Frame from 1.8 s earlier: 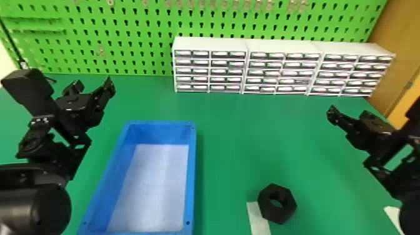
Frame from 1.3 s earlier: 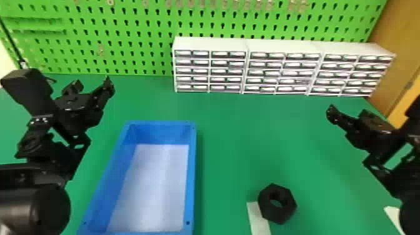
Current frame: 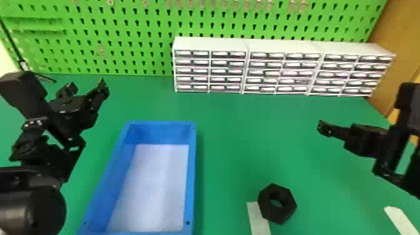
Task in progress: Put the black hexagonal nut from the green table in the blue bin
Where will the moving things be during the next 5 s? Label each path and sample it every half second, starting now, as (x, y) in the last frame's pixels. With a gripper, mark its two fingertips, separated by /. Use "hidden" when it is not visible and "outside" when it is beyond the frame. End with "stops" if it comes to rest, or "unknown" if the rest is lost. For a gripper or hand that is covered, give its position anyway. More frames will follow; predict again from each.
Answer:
robot's left gripper: (77, 83)/(104, 80) (75, 84)/(102, 81) (69, 85)/(96, 81) (67, 86)/(94, 82) (58, 88)/(85, 85) (55, 90)/(83, 86) (55, 91)/(83, 87) (55, 91)/(83, 87) (56, 91)/(84, 87) (58, 91)/(85, 87) (61, 90)/(88, 86)
robot's right gripper: (318, 122)/(348, 125) (310, 149)/(342, 151) (300, 153)/(333, 153) (297, 154)/(329, 153) (290, 158)/(320, 155) (289, 161)/(320, 158) (289, 160)/(319, 157) (289, 159)/(319, 156) (289, 158)/(319, 154) (290, 153)/(320, 149) (285, 161)/(314, 157)

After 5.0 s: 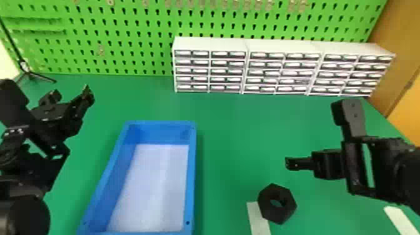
robot's left gripper: (61, 90)/(88, 86) (62, 91)/(90, 87) (66, 91)/(93, 88) (68, 91)/(95, 88) stops
robot's right gripper: (285, 161)/(314, 157) (281, 173)/(310, 169) (277, 180)/(305, 176) (277, 186)/(304, 182) (277, 191)/(304, 187) (277, 195)/(304, 191) (276, 197)/(303, 193) (275, 198)/(302, 194) (276, 201)/(303, 196) (279, 204)/(306, 200) (281, 205)/(305, 202)

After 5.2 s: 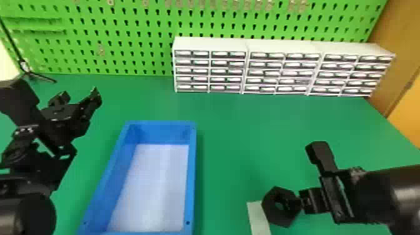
black hexagonal nut: (281, 207) (283, 205) (287, 201) (293, 189) (304, 145) (299, 110) (254, 101) (214, 96) (192, 109) (170, 122) (150, 135)
robot's left gripper: (70, 92)/(97, 89) (71, 92)/(97, 89) (70, 92)/(97, 89) (70, 93)/(97, 90) (73, 93)/(99, 90) (79, 95)/(105, 92) (78, 98)/(104, 95) (79, 99)/(105, 96) stops
robot's right gripper: (283, 205)/(300, 203) (286, 205)/(293, 204) (287, 205)/(295, 203) (294, 192)/(301, 191) (306, 144)/(313, 145) (310, 104)/(317, 105) (272, 83)/(279, 84) (212, 92)/(218, 92) (174, 113)/(180, 112) (154, 126)/(160, 124) (153, 127)/(165, 123)

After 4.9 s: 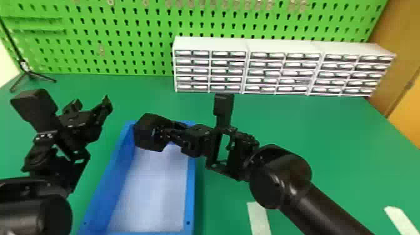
black hexagonal nut: (152, 133) (140, 144) stops
robot's right gripper: (153, 126)/(162, 124) (155, 128)/(169, 124) (157, 128)/(171, 124) (183, 114)/(197, 112) (219, 104)/(234, 104) (250, 102)/(264, 104) (282, 108)/(297, 111) (316, 110)/(333, 115) (320, 110)/(337, 115) (320, 110)/(337, 115) (323, 110)/(341, 114)

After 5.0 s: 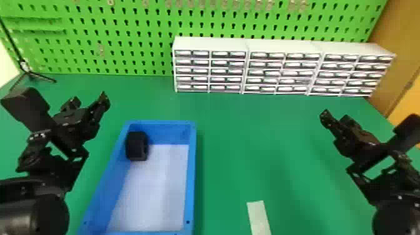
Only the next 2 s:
robot's right gripper: (323, 110)/(341, 114) (321, 110)/(339, 115) (318, 110)/(336, 115) (317, 110)/(335, 114) (315, 109)/(332, 112)

